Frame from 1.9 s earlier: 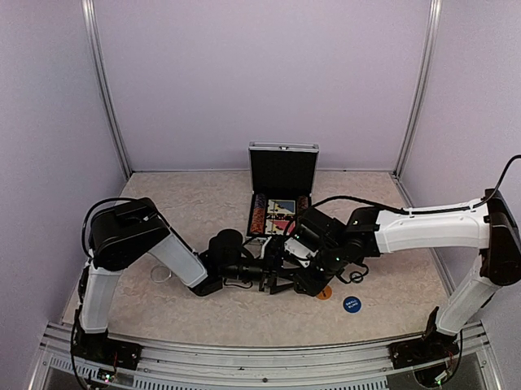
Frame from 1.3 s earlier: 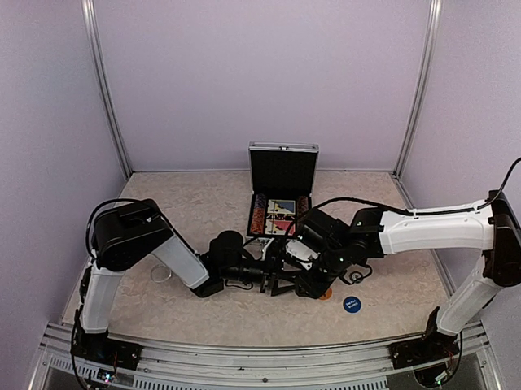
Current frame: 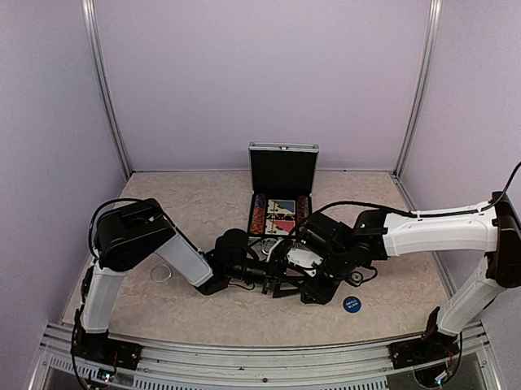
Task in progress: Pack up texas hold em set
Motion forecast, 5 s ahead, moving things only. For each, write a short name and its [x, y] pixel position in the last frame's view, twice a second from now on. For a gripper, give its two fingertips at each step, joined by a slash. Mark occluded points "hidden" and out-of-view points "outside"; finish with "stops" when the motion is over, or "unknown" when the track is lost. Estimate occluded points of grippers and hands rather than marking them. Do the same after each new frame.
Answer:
green poker chip: hidden hidden hidden hidden hidden hidden hidden hidden [310, 307] [321, 306] [322, 306]
robot's left gripper: [305, 289]/[311, 278] [300, 288]/[307, 276] [300, 289]/[306, 278] [300, 290]/[305, 279] [299, 294]/[302, 284] [298, 291]/[301, 282] [302, 291]/[305, 284] [302, 292]/[305, 287] [300, 291]/[301, 290] [295, 281]/[297, 279] [278, 277]/[283, 273]
robot's right gripper: [303, 300]/[310, 290] [298, 299]/[305, 288] [298, 300]/[304, 290] [297, 302]/[303, 292] [293, 301]/[299, 290] [291, 299]/[297, 288] [291, 300]/[296, 289] [291, 299]/[297, 288] [284, 303]/[300, 274] [293, 283]/[315, 255] [302, 292]/[326, 267]

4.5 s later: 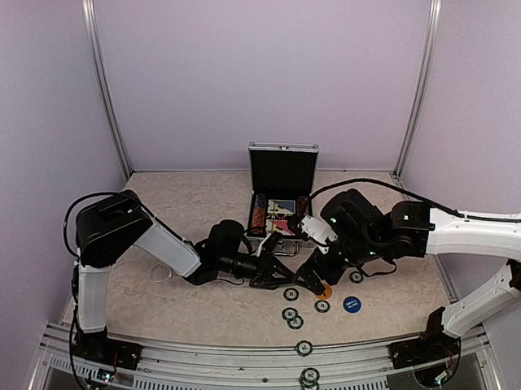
robot's left gripper: [295, 280]/[296, 279] [276, 276]/[281, 273] [241, 278]/[256, 271] [227, 277]/[243, 269] [226, 275]/[242, 267] stops
robot's right gripper: [293, 281]/[316, 253] [302, 296]/[325, 270] [307, 380]/[317, 341] outside/[317, 357] outside/[312, 363] outside/[308, 372] [306, 388]/[307, 374] [307, 376]/[309, 362] [308, 320]/[314, 308] [323, 282]/[333, 273] [322, 270]/[332, 262]

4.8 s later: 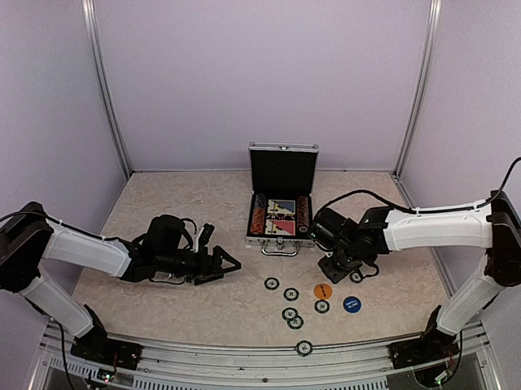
robot's left gripper: [223, 274]/[240, 265] [231, 272]/[248, 264] [266, 270]/[282, 263] [283, 279]/[294, 273] [292, 282]/[300, 278] [300, 282]/[300, 282] [301, 269]/[302, 269] [311, 195]/[312, 196] [307, 214]/[307, 215] [307, 220]/[308, 221] [310, 229]/[311, 234]
robot's right gripper: [328, 271]/[338, 263] [315, 267]/[324, 259] [296, 281]/[304, 272] [289, 287]/[296, 277] [289, 291]/[296, 281] [290, 290]/[297, 279] [288, 283]/[310, 255] [310, 268]/[336, 243] [324, 251]/[352, 230] [323, 258]/[352, 238] [320, 263]/[349, 244]

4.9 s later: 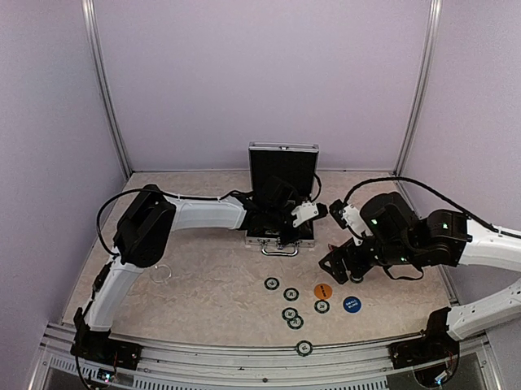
robot's left gripper: [310, 231]/[311, 233] [307, 216]/[313, 232] [299, 203]/[307, 221] [303, 203]/[311, 222] [302, 217]/[308, 235] [300, 211]/[307, 229] [297, 206]/[308, 225] [272, 193]/[295, 213] [235, 232]/[266, 248] [211, 237]/[243, 250] [206, 240]/[238, 252]
robot's right gripper: [321, 263]/[350, 243] [319, 263]/[347, 244] [318, 263]/[347, 244] [318, 264]/[346, 245] [319, 266]/[347, 246] [319, 266]/[347, 246] [318, 267]/[346, 247] [321, 254]/[351, 237] [307, 225]/[330, 204] [308, 221]/[308, 221] [301, 232]/[301, 232]

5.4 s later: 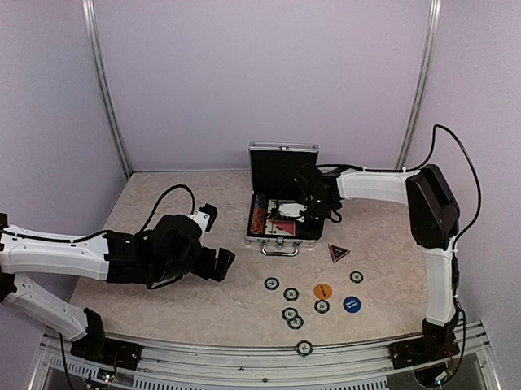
green poker chip: [271, 284] [271, 284] [271, 284] [271, 284] [271, 284] [271, 284] [271, 284] [271, 284] hidden hidden [287, 284]
green poker chip: [291, 294] [291, 294] [291, 294] [291, 294] [291, 294] [291, 294] [291, 294] [291, 294] [291, 294] [291, 294] [314, 323]
green poker chip: [322, 306] [322, 306] [322, 306] [322, 306] [322, 306] [322, 306] [322, 306] [322, 306] [322, 306] [322, 306] [332, 306]
robot's left gripper: [202, 244]/[234, 256] [203, 248]/[235, 261] [205, 247]/[236, 260] [206, 246]/[237, 259] [206, 246]/[237, 258] [205, 244]/[236, 256] [215, 256]/[245, 272] [245, 270]/[273, 289] [260, 276]/[283, 293] [265, 277]/[278, 287] [269, 278]/[276, 284]
robot's right gripper: [302, 235]/[302, 235] [302, 236]/[302, 236] [304, 234]/[304, 234] [306, 232]/[306, 231] [310, 231]/[310, 230] [308, 224]/[308, 222] [314, 213]/[331, 189] [339, 245]/[368, 234] [348, 241]/[378, 238] stops

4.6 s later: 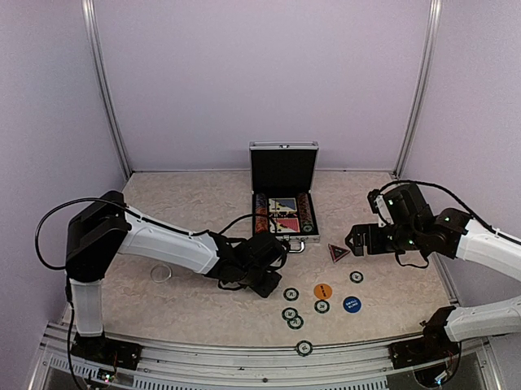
green poker chip: [291, 294] [323, 334] stops
green poker chip: [322, 306] [336, 305] stops
robot's left gripper: [265, 278]/[276, 286] [267, 277]/[278, 285] [273, 270]/[297, 289] [272, 286]/[295, 304] [279, 298]/[301, 318] [282, 302]/[300, 318] [285, 306]/[299, 319] [286, 309]/[297, 319] [288, 310]/[297, 318] [290, 312]/[299, 321] [271, 307]/[291, 330]
robot's right gripper: [346, 240]/[376, 238] [347, 240]/[377, 238] [349, 250]/[383, 248] [349, 259]/[378, 262] [345, 270]/[372, 272] [344, 271]/[370, 273] [344, 266]/[371, 269] [345, 264]/[371, 267] [346, 264]/[372, 267] [346, 263]/[372, 266] [325, 263]/[341, 261]

